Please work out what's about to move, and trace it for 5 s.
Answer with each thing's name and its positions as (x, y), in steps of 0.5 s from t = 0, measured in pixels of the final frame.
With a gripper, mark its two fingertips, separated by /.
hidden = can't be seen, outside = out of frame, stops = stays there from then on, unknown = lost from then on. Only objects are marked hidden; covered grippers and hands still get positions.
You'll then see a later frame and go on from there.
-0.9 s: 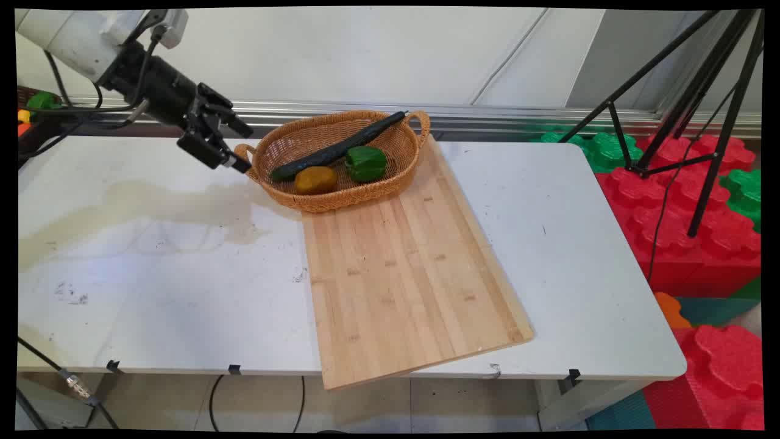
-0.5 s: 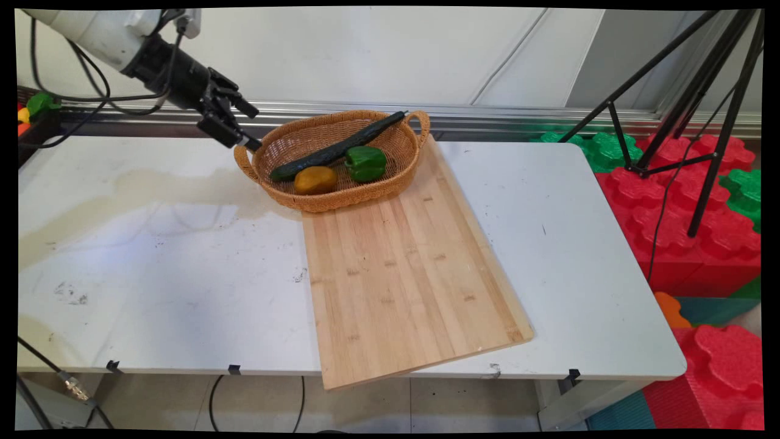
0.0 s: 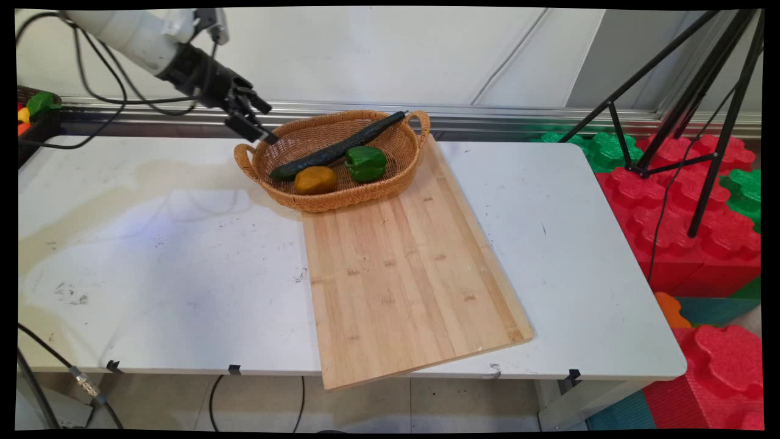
long dark green cucumber: (338, 149) (338, 149) (338, 149) (338, 149) (338, 150) (338, 149) (337, 142) (337, 125) (335, 106) (332, 88) (331, 96)
black robot gripper: (274, 140)/(268, 110) (313, 143)/(303, 117) (331, 156)/(320, 130) (335, 161)/(327, 137) (338, 161)/(333, 143) (340, 160)/(335, 147) (339, 152)/(334, 138) (338, 135)/(333, 122) (337, 116)/(332, 104) (334, 100)/(330, 87) (332, 109)/(328, 95)

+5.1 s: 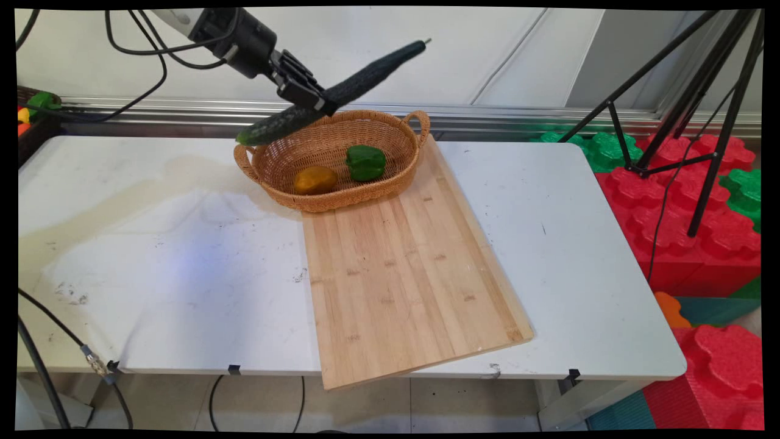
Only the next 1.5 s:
long dark green cucumber: (331, 98) (338, 134) (353, 174) (368, 215)
black robot gripper: (331, 111)/(328, 96) (338, 146)/(335, 131) (353, 186)/(349, 170) (368, 226)/(365, 210)

